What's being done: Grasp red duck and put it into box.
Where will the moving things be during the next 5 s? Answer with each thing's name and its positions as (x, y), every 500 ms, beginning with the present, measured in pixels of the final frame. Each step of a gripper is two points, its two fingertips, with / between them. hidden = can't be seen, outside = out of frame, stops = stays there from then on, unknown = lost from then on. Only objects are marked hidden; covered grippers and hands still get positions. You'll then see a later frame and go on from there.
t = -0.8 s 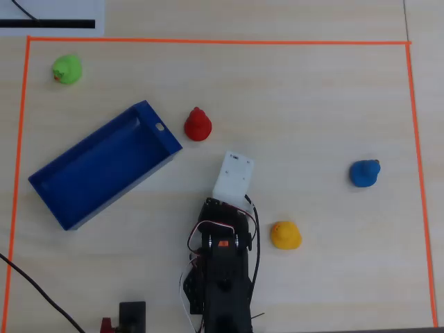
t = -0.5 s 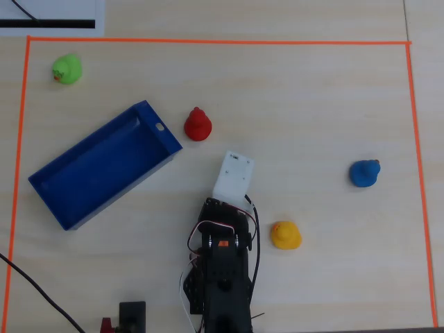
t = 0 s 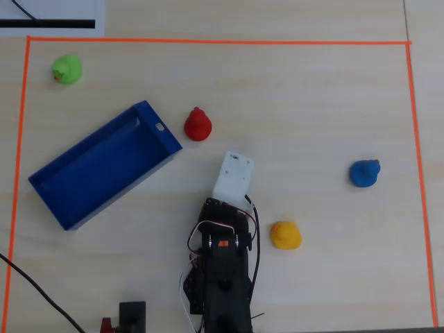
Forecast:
gripper: (220, 205)/(220, 205) (220, 205)/(220, 205) (220, 205)/(220, 205) (220, 205)/(218, 204) (221, 205)/(216, 203) (233, 153)/(209, 141) (218, 128)/(194, 116) (206, 131)/(183, 121) (208, 122)/(201, 119) (145, 137)/(138, 133) (101, 175)/(93, 172)

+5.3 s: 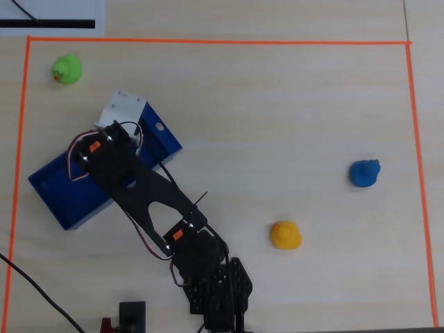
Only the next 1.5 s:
gripper: (115, 160)/(84, 148) (200, 124)/(200, 124) (221, 172)/(221, 172) (219, 205)/(219, 205)

